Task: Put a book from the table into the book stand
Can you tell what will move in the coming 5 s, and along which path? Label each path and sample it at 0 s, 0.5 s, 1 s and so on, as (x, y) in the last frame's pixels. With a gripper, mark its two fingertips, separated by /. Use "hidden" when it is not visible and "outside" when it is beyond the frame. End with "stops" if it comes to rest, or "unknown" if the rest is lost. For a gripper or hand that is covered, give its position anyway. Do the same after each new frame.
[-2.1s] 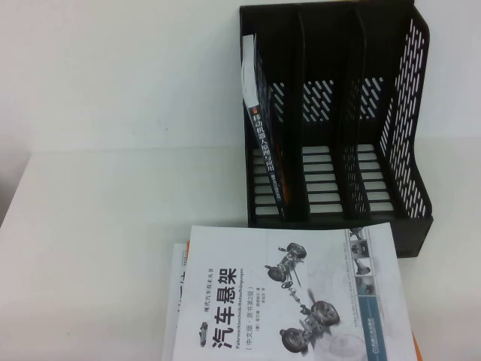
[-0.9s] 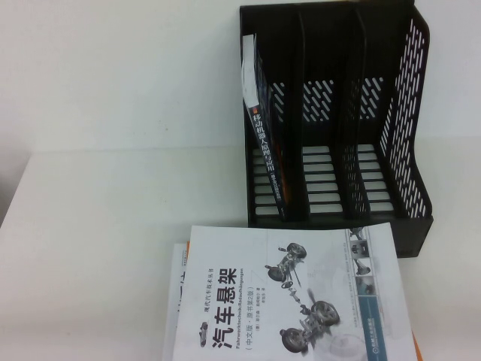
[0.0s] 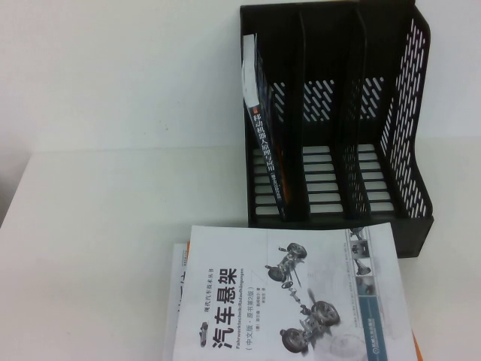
white car suspension book with teal back cover: (293, 300) (293, 300) (293, 300) (293, 300) (293, 300) (292, 300) (291, 299) (283, 297) (268, 297) (252, 297) (249, 297)
robot's left gripper: outside outside (94, 282)/(94, 282) (118, 285)/(118, 285) (123, 286)/(123, 286) (133, 274)/(133, 274) (136, 274)/(136, 274) (136, 273)/(136, 273) (128, 263)/(128, 263) (89, 285)/(90, 285) (103, 303)/(124, 277)
robot's right gripper: outside outside (446, 297)/(446, 297) (406, 320)/(406, 320) (415, 318)/(415, 318) (416, 311)/(416, 311) (409, 313)/(409, 313) (389, 296)/(389, 296) (355, 298)/(355, 298) (366, 303)/(366, 303) (354, 287)/(355, 287)

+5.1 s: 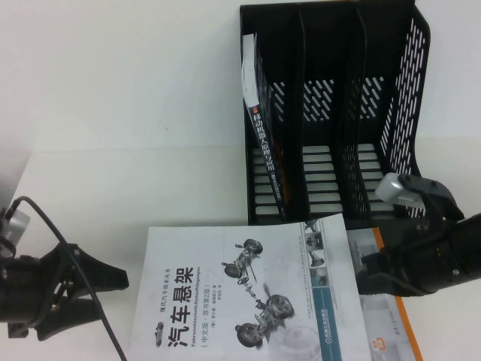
white car suspension book with teal back cover: (249, 297) (249, 297) (233, 296) (232, 297) (231, 297) (222, 297) (210, 297) (198, 297) (194, 294) (173, 276) (174, 209)
robot's left gripper: (108, 306)/(128, 279) (117, 292)/(133, 264) (109, 286)/(126, 260) (111, 301)/(128, 276) (118, 306)/(133, 281) (122, 303)/(136, 278) (141, 301)/(149, 274) (140, 304)/(148, 280) (143, 288)/(145, 281) (118, 242)/(121, 237) (131, 222)/(136, 217)
robot's right gripper: (355, 288)/(355, 288) (358, 300)/(358, 300) (336, 288)/(336, 288) (340, 289)/(341, 289) (346, 300)/(346, 300) (326, 299)/(326, 299) (324, 298)/(324, 298) (302, 297)/(302, 297) (339, 304)/(339, 304) (418, 248)/(418, 248) (424, 250)/(424, 250)

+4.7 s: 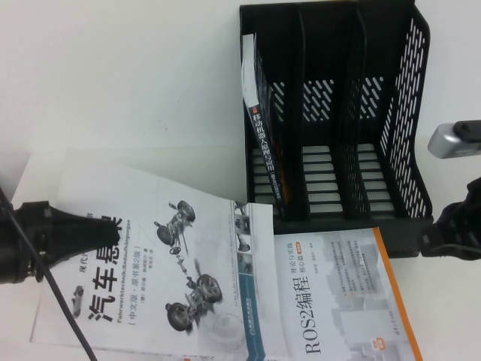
white car suspension book with teal back cover: (162, 267) (182, 170) (201, 73) (242, 35) (288, 73) (283, 99) (272, 117) (286, 74) (298, 91) (311, 108) (317, 120)
robot's left gripper: (115, 235)/(118, 230) (139, 172)/(144, 167) outside outside (242, 16)/(250, 10) (234, 55)/(243, 49) (233, 68)/(241, 63) (251, 20)/(260, 16) (277, 40)/(288, 37) (293, 94)/(303, 91) (290, 30)/(326, 26)
robot's right gripper: (421, 249)/(421, 249) (427, 255)/(428, 255) outside outside outside outside outside outside outside outside outside

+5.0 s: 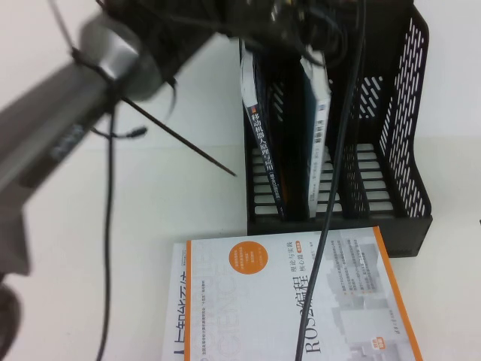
white car suspension book with teal back cover: (317, 120) (338, 117) (348, 117) stops
robot's left gripper: (290, 30)/(326, 26) outside (189, 118)/(190, 118) (193, 175)/(193, 175) (170, 171)/(170, 171) outside outside outside outside stops

